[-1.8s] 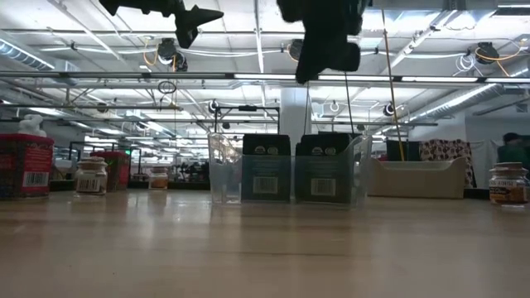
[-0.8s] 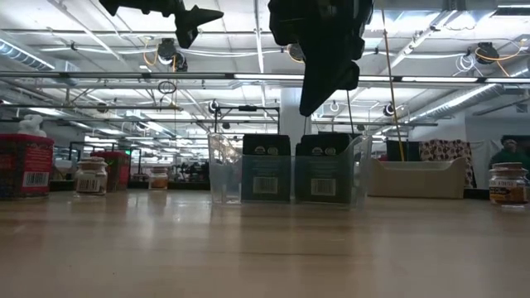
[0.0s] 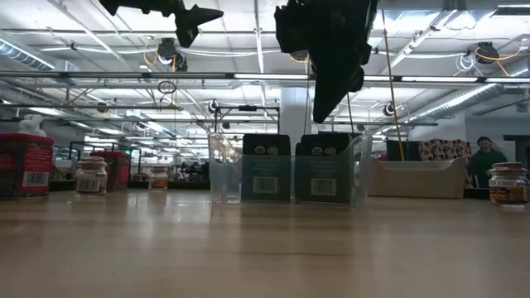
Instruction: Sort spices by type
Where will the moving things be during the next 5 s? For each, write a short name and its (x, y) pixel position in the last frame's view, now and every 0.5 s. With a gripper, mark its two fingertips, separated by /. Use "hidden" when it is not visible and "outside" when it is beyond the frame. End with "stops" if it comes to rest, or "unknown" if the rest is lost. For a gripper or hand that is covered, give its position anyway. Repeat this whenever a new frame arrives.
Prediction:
dark green spice box with barcode: (325, 169) (326, 168) (335, 166) stops
robot's left gripper: (223, 15)/outside (223, 15)/outside (223, 15)/outside (223, 15)/outside (223, 15)/outside (222, 5)/outside (187, 3)/outside (166, 21)/outside (172, 33)/(168, 10) (161, 55)/(161, 32) (133, 38)/(135, 17)
robot's right gripper: (317, 121)/(317, 121) (316, 142)/(316, 142) (331, 147)/(331, 147) (340, 148)/(340, 148) (336, 115)/(336, 115) (316, 52)/(316, 52) (347, 33)/(347, 33) (344, 45)/(344, 45) (333, 53)/(333, 53) (336, 65)/(336, 65) (336, 50)/(336, 50)

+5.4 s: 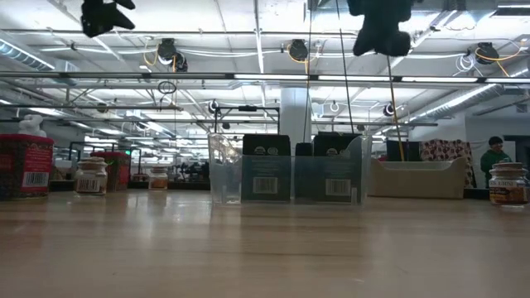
small glass spice jar with cork lid: (508, 185) (508, 185) (508, 185) (508, 185) (508, 185) (508, 185) (508, 185) (508, 185) (508, 185) (507, 182) (480, 135)
robot's left gripper: (135, 31)/(135, 12) (159, 8)/outside (170, 17)/outside (181, 14)/outside (185, 23)/(181, 4) (187, 27)/(184, 8) stops
robot's right gripper: (354, 53)/(354, 54) (392, 64)/(398, 69) (404, 72)/(419, 81) (437, 92)/(446, 100) (492, 148)/(495, 146) (504, 158)/(504, 157) (518, 174)/(508, 169) (528, 181)/(513, 177) (524, 181)/(515, 178) (521, 179)/(514, 177) (501, 127)/(497, 129)

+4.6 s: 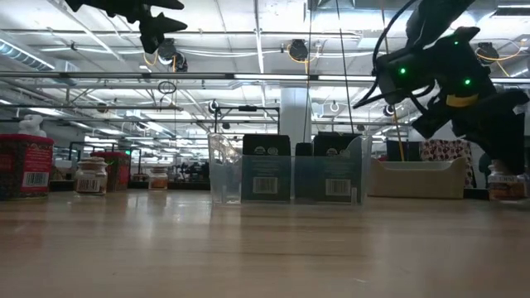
small glass spice jar with cork lid: (507, 181) (474, 123) (403, 102) (388, 120) (394, 142) (393, 158) hidden hidden hidden hidden hidden
robot's left gripper: (187, 28)/(183, 9) (187, 27)/(184, 8) (187, 27)/(183, 9) (184, 17)/outside (191, 31)/(188, 13) (197, 38)/(195, 20) (197, 38)/(195, 20) (197, 38)/(195, 20) (197, 38)/(195, 20) (197, 38)/(195, 20) (188, 47)/(188, 29)
robot's right gripper: (523, 174)/(516, 173) (484, 112)/(481, 115) (400, 83)/(407, 87) (389, 114)/(398, 116) (396, 136)/(402, 136) (394, 152)/(398, 151) (387, 161)/(391, 159) (386, 166)/(391, 165) (385, 171)/(390, 169) (387, 170)/(394, 168) (382, 139)/(390, 138)

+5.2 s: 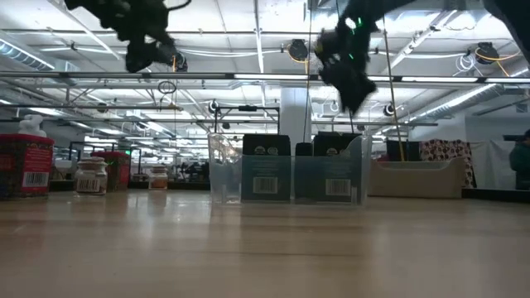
small glass spice jar with cork lid: (91, 176) (91, 176) (91, 176) (91, 176) (91, 176) (91, 176) (113, 152) (151, 113) (200, 31) (229, 12) (233, 9)
robot's left gripper: (172, 64)/(173, 48) (108, 116)/(107, 106) (94, 150)/(90, 141) (89, 172)/(82, 169) (89, 182)/(79, 182) (90, 182)/(81, 182) (91, 180)/(84, 180) (148, 121)/(145, 113) (201, 44)/(198, 26) (232, 26)/(230, 7) (235, 23)/(233, 5)
robot's right gripper: (344, 115)/(353, 118) (278, 73)/(284, 80) (275, 68)/(281, 76) (275, 68)/(281, 76) (275, 68)/(281, 77) (275, 68)/(281, 77) (275, 68)/(281, 77) (282, 72)/(288, 80) (248, 22)/(250, 43) (233, 2)/(237, 26) (236, 2)/(239, 27)

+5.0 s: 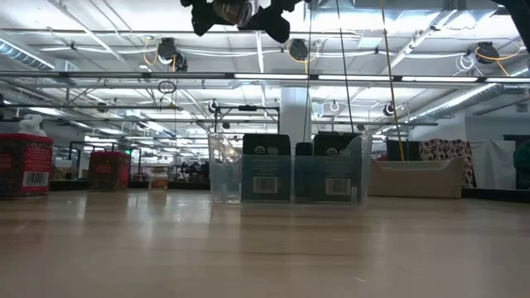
small glass spice jar with cork lid: (233, 9) (233, 9) (236, 8) (251, 5) (266, 2) (270, 1) (265, 2) (263, 5) stops
robot's left gripper: (235, 23)/(233, 5) (235, 22)/(233, 3) (235, 21)/(233, 2) (223, 9)/outside outside outside (259, 0)/outside (265, 10)/outside (265, 12)/outside (265, 13)/outside (264, 13)/outside
robot's right gripper: (236, 2)/(239, 27) outside/(236, 24) (234, 5)/(236, 20) (260, 1)/(259, 16) outside outside outside/(255, 5) outside/(255, 15) outside/(256, 16) stops

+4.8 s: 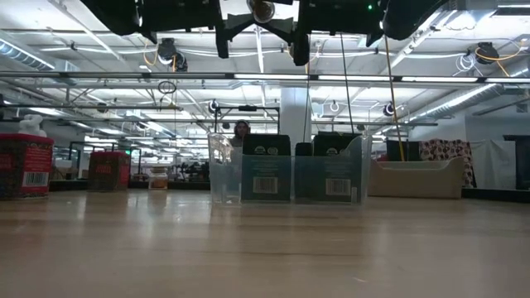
small glass spice jar with cork lid: (262, 9) (260, 7) (249, 2) (237, 6) (226, 7) (222, 2) hidden hidden hidden hidden hidden
robot's left gripper: (264, 13)/outside (264, 13)/outside (252, 6)/outside (239, 20)/outside (236, 14)/outside (235, 7)/outside outside outside stops
robot's right gripper: outside/(256, 18) outside/(255, 20) outside/(276, 20) outside/(291, 6) outside outside outside outside outside outside outside

